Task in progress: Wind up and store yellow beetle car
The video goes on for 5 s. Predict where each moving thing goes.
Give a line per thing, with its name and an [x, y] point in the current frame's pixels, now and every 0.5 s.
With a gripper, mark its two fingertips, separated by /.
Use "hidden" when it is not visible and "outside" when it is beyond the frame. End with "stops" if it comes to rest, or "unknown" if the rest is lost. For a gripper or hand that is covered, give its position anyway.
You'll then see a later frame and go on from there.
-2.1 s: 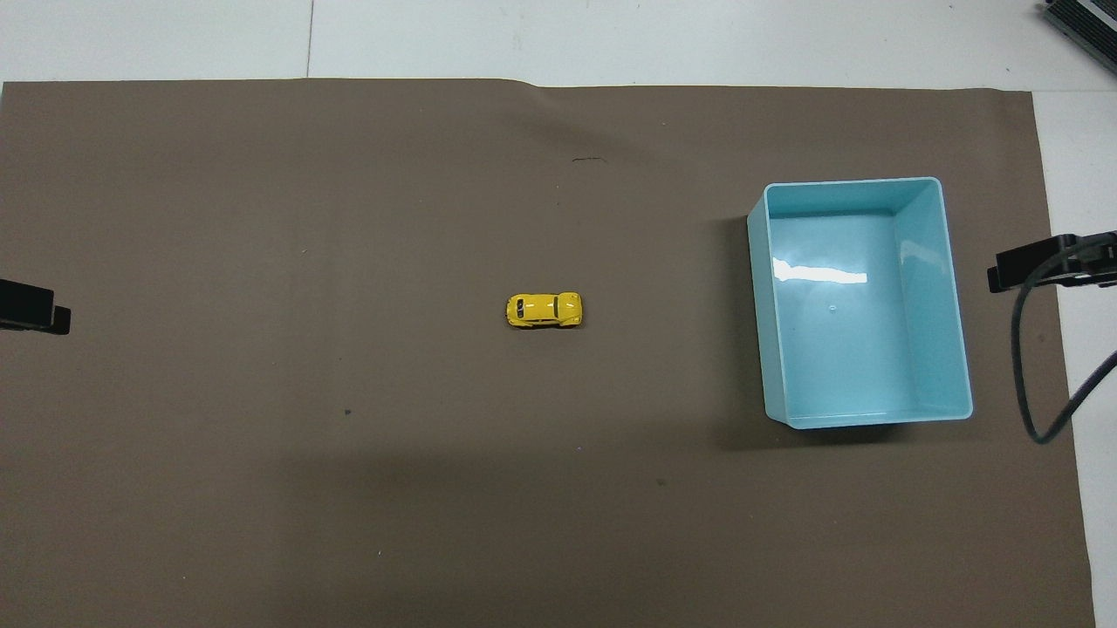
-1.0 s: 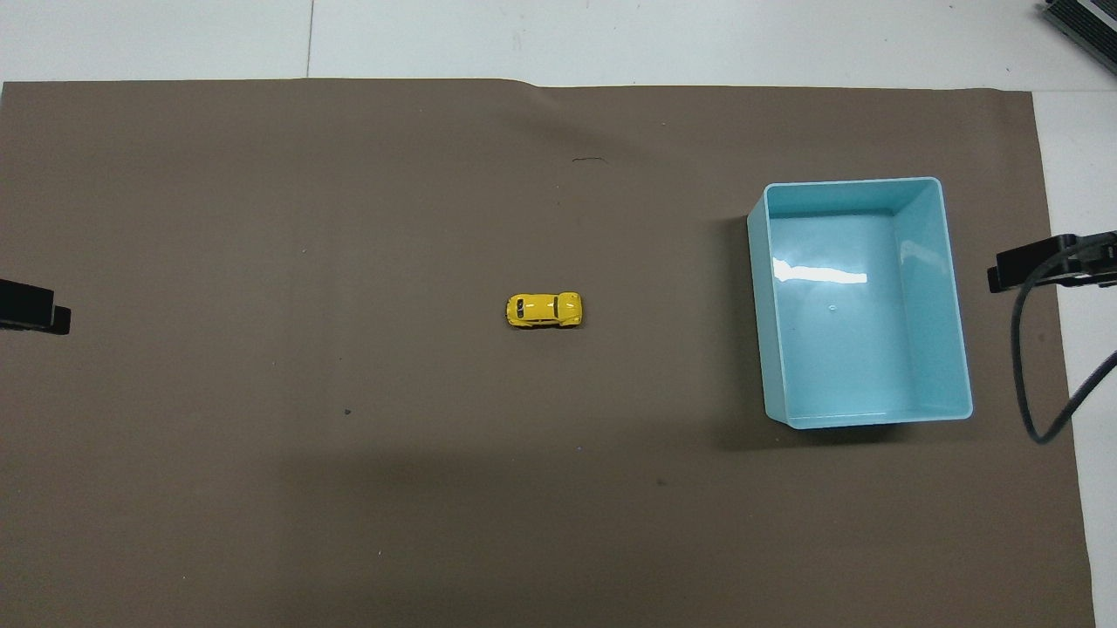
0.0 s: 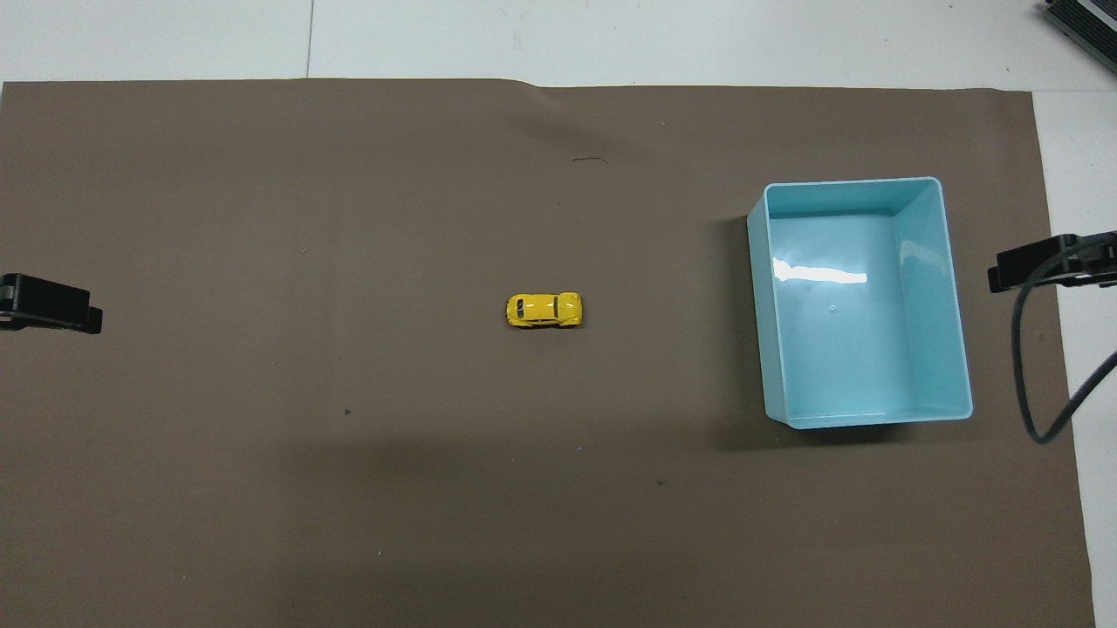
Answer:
robot's left gripper: [149, 310]/[51, 323] [234, 255]/[154, 297] [273, 219]/[229, 291] [319, 202]/[321, 279] [414, 223]/[421, 289] [489, 258]/[495, 320] [524, 262]/[531, 322] [536, 280]/[542, 338] [535, 288]/[540, 337] [535, 300]/[538, 327] [518, 299]/[520, 327]

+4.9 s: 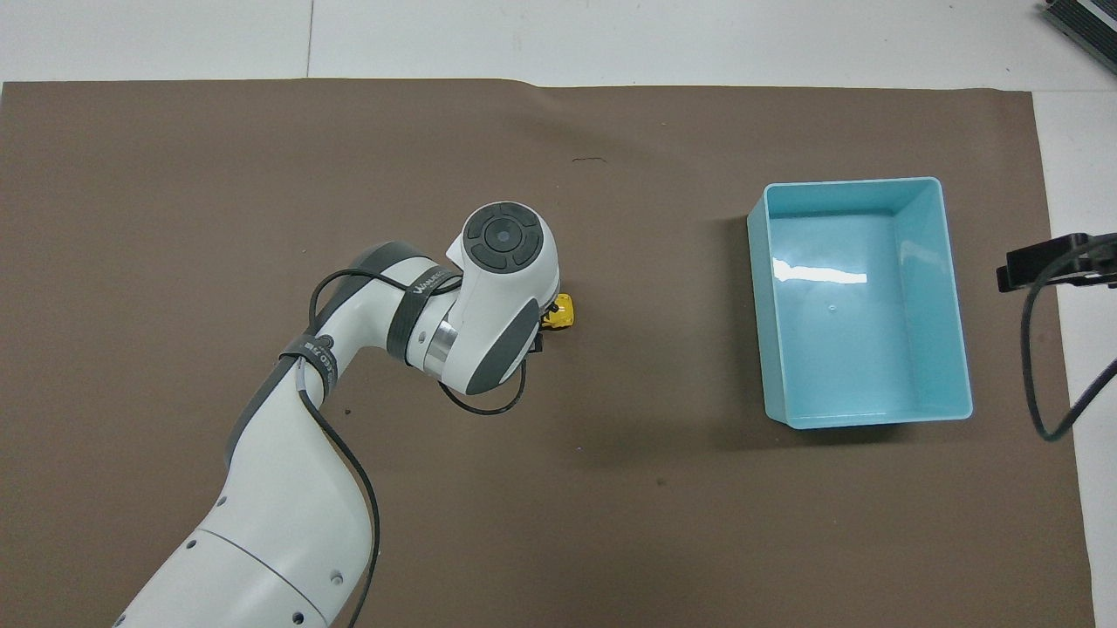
yellow beetle toy car: [536, 310] [505, 312] [474, 316] [446, 316] [426, 316] [452, 317] [621, 318] [699, 318] [709, 318] stops
robot's left gripper: [526, 300]/[529, 327] [496, 299]/[498, 326] [465, 303]/[465, 330] [438, 303]/[439, 330] [417, 302]/[418, 330] [398, 291]/[396, 340] [390, 284]/[388, 344] [364, 266]/[359, 329] [327, 230]/[310, 297] [259, 219]/[220, 287] [210, 238]/[144, 287]

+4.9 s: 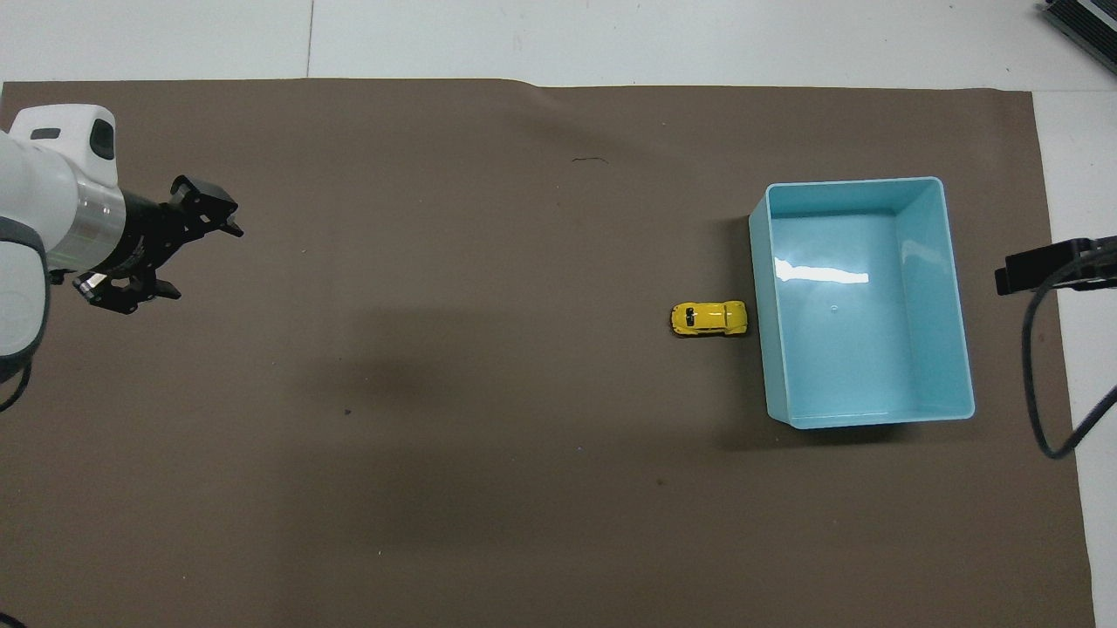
robot's left gripper: [227, 233]/[168, 289] [160, 261]/[80, 291] [106, 287]/[9, 298] [90, 287]/outside [95, 288]/outside [108, 293]/[5, 298] [84, 304]/outside [77, 315]/outside [78, 316]/outside [71, 316]/outside [66, 320]/outside
robot's right gripper: [1111, 275]/[1007, 281] [1101, 268]/[1002, 294] [1021, 213]/[964, 297] [851, 196]/[834, 280] [757, 203]/[759, 279] [739, 225]/[746, 293] [717, 254]/[724, 316] [710, 273]/[717, 332] [705, 283]/[712, 341] [701, 300]/[705, 329] [689, 295]/[692, 323]

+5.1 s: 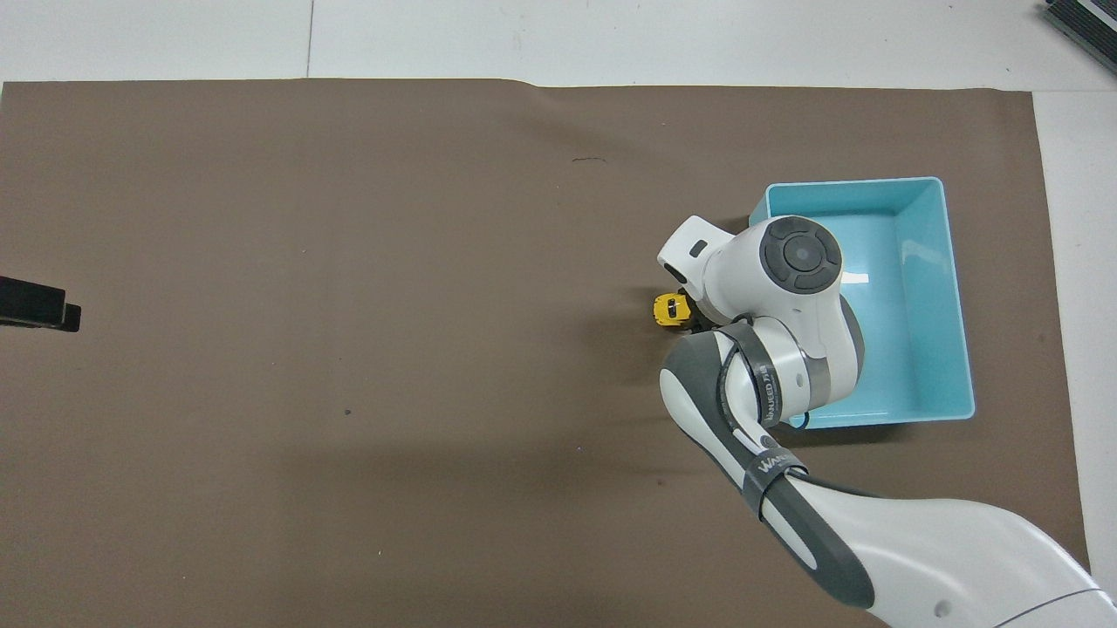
yellow beetle toy car: [693, 309] [685, 277] [713, 262] [816, 260] [865, 282] [868, 304] [856, 320] [846, 324] stops
robot's right gripper: [685, 291]/[688, 320] [675, 259]/[677, 289] [702, 245]/[702, 277] [801, 241]/[805, 274] [872, 264]/[877, 297] [857, 289]/[862, 320] [848, 302]/[852, 332] [837, 308]/[842, 336] [837, 308]/[841, 336] [835, 292]/[844, 350] [841, 279]/[852, 340]

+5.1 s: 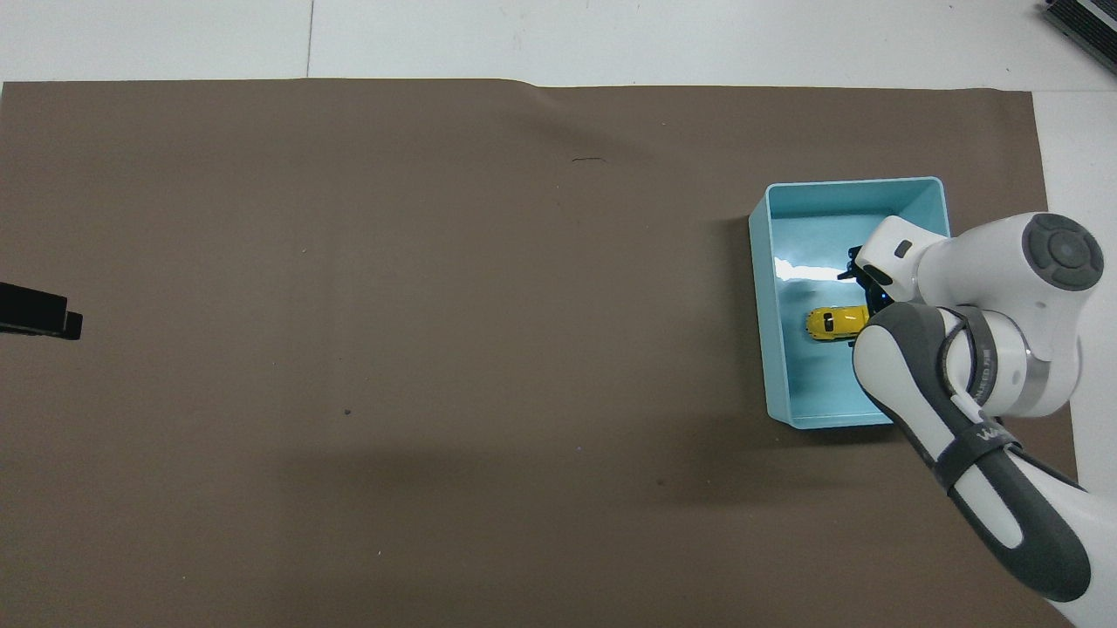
robot's right gripper: [843, 278]/[854, 339] [863, 264]/[872, 329] [876, 252]/[883, 322] [889, 238]/[891, 313] [917, 229]/[914, 309] [960, 225]/[941, 309] [1012, 233]/[964, 309] [1016, 269]/[933, 300] [1024, 311]/[933, 305] [1052, 306]/[955, 296] [1050, 305]/[954, 296]

